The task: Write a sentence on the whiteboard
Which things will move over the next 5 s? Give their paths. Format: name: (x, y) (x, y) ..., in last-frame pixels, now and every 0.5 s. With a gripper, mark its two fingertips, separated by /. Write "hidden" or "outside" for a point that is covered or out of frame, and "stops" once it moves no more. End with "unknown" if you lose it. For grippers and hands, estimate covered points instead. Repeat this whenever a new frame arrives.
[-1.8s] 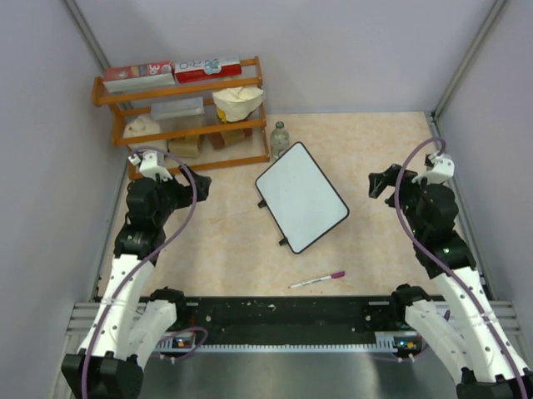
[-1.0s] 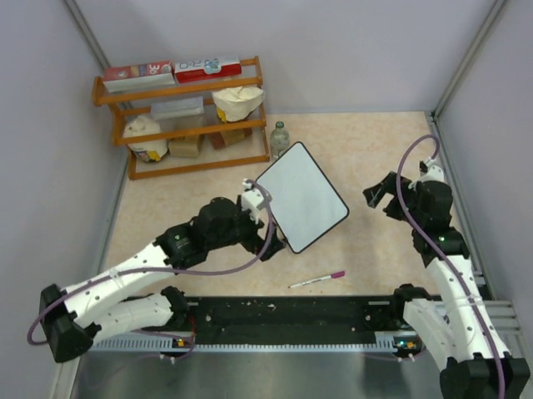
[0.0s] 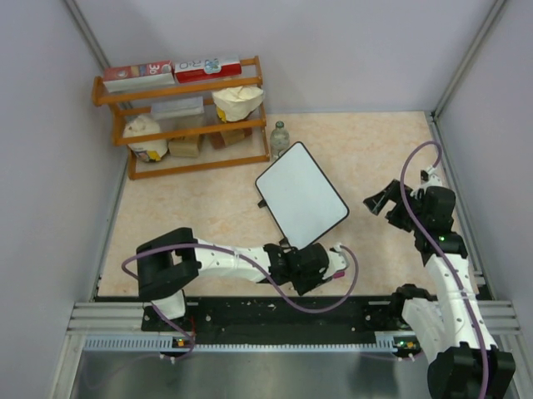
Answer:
white marker with magenta cap: (317, 280) (317, 280) hidden (298, 218) (293, 206) (295, 208) (303, 201) (303, 198) (305, 200) (308, 207) (308, 207)
robot's left gripper: (309, 280)/(312, 288) (313, 283)/(313, 284) (308, 284)/(308, 284) (303, 248)/(303, 248) (287, 212)/(287, 212) (290, 215)/(290, 215) (285, 210)/(293, 220) (294, 221)/(294, 221) (291, 221)/(291, 221) (294, 232)/(294, 232) (294, 233)/(294, 233)
robot's right gripper: (366, 200)/(387, 212) (365, 202)/(387, 213) (367, 202)/(389, 212) (365, 180)/(384, 182) (318, 196)/(326, 192) (287, 205)/(287, 205) (294, 199)/(294, 198) (296, 198)/(297, 197) (302, 209)/(314, 203) (300, 211)/(303, 204) (300, 214)/(300, 211)

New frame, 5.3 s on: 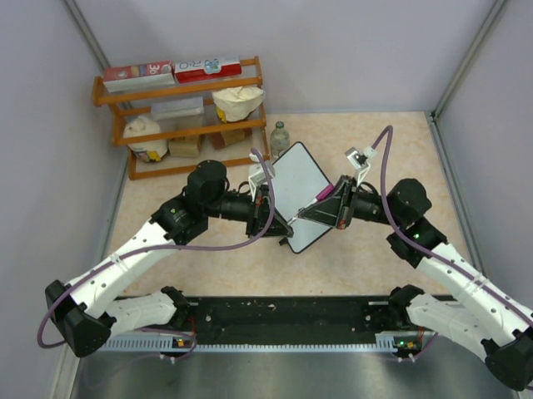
black-framed whiteboard: (302, 197) (302, 197) (302, 197) (302, 197) (302, 197) (302, 197) (302, 197) (302, 197) (305, 198) (312, 201) (316, 203)
white marker with magenta cap: (307, 206) (308, 207) (307, 209) (307, 210) (308, 210) (310, 211) (325, 210) (342, 207) (349, 207) (361, 206) (377, 205)
robot's left gripper: (293, 232)/(293, 232) (293, 233)/(293, 233) (293, 235)/(293, 235) (292, 236)/(292, 236) (293, 236)/(293, 236) (289, 228)/(292, 243) (279, 238)/(285, 243) (271, 236)/(271, 236) (279, 237)/(279, 237) (317, 259)/(317, 259) (339, 254)/(339, 254)
robot's right gripper: (299, 212)/(299, 212) (299, 213)/(299, 211) (297, 213)/(297, 211) (296, 213)/(296, 212) (296, 216)/(296, 215) (295, 214)/(296, 214) (328, 204)/(329, 204) (339, 203)/(340, 203) (342, 202)/(344, 202) (346, 201)/(347, 201) (379, 199)/(380, 199)

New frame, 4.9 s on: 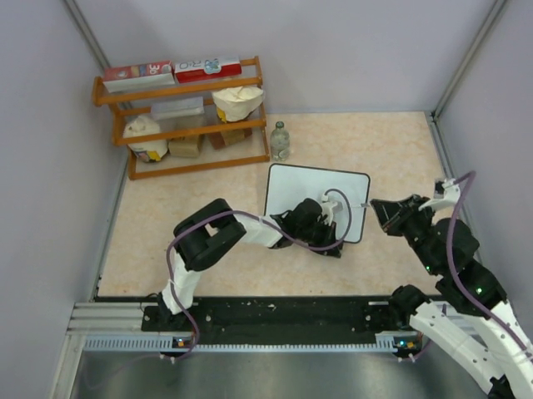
black-framed whiteboard: (316, 203) (316, 203) (316, 203) (317, 202) (316, 209) (319, 215) stops
white marker with magenta cap: (376, 205) (381, 204) (377, 204) (373, 204) (368, 207) (366, 208) (366, 209) (359, 209) (342, 205) (330, 198) (325, 209)
robot's left gripper: (340, 255)/(340, 255) (297, 247)/(308, 252) (278, 242)/(292, 247) (287, 237)/(292, 239) (286, 245)/(289, 246) (291, 255)/(297, 256) (300, 266)/(309, 270) (278, 260)/(299, 270) (253, 200)/(272, 202) (252, 202)/(261, 199) (248, 211)/(258, 211)
robot's right gripper: (374, 199)/(375, 200) (381, 199)/(382, 199) (375, 199)/(377, 199) (372, 200)/(374, 200) (366, 201)/(367, 202) (363, 203)/(364, 203) (363, 204)/(364, 204) (356, 204)/(357, 204) (337, 202)/(339, 202) (324, 192)/(326, 192) (322, 203)/(323, 203)

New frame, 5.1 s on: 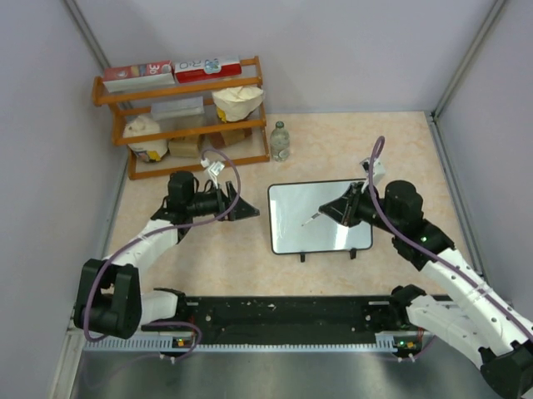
white marker with magenta cap: (325, 211) (325, 213) (327, 209) (324, 205) (325, 203) (328, 202) (330, 202) stops
robot's left gripper: (248, 212)/(259, 212) (249, 214)/(261, 214) (265, 214)/(275, 216) (279, 210)/(285, 211) (282, 218)/(282, 218) (280, 222)/(281, 222) (275, 226)/(280, 227) (269, 221)/(277, 224) (253, 208)/(268, 213) (245, 183)/(264, 188) (249, 196)/(267, 200)
robot's right gripper: (321, 207)/(322, 207) (321, 210)/(322, 210) (322, 205)/(324, 204) (322, 201)/(322, 200) (322, 199)/(322, 198) (325, 198)/(326, 197) stops

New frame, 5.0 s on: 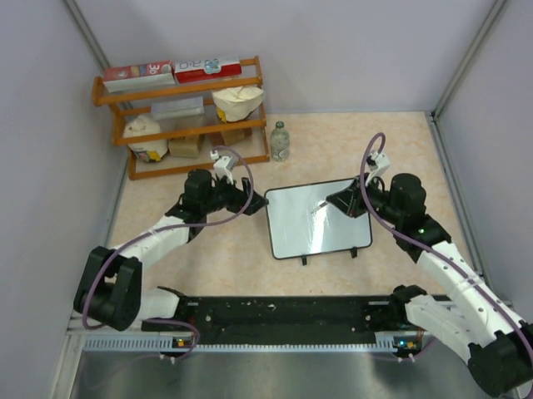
white marker with magenta cap: (333, 200) (321, 194) (318, 188) (314, 189) (309, 187) (307, 187) (306, 190) (306, 195) (306, 200) (306, 196) (305, 190)
robot's left gripper: (250, 196)/(267, 201) (271, 205)/(280, 209) (277, 209)/(278, 209) stops
robot's right gripper: (328, 197)/(329, 197) (315, 191)/(316, 191) (312, 185)/(313, 184) (306, 187)/(308, 187) (300, 185)/(301, 184) (300, 182)/(302, 182) (300, 188)/(301, 188) (300, 193)/(302, 193) (300, 198)/(302, 197) (300, 183)/(301, 183) (298, 183)/(299, 183)

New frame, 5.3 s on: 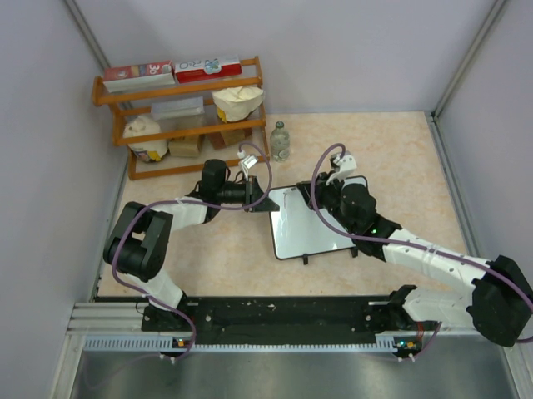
white marker with magenta cap: (305, 186) (307, 190) (310, 192) (308, 196) (309, 198) (311, 195) stops
robot's right gripper: (299, 183)/(300, 183) (302, 186)/(304, 186) (305, 190)/(307, 190) (303, 194)/(304, 194) (304, 195)/(306, 195) (311, 193)/(312, 192) (308, 190)/(309, 190) (307, 188)/(309, 188) (307, 188)/(308, 188) (308, 190)/(309, 190) (307, 195)/(309, 195)

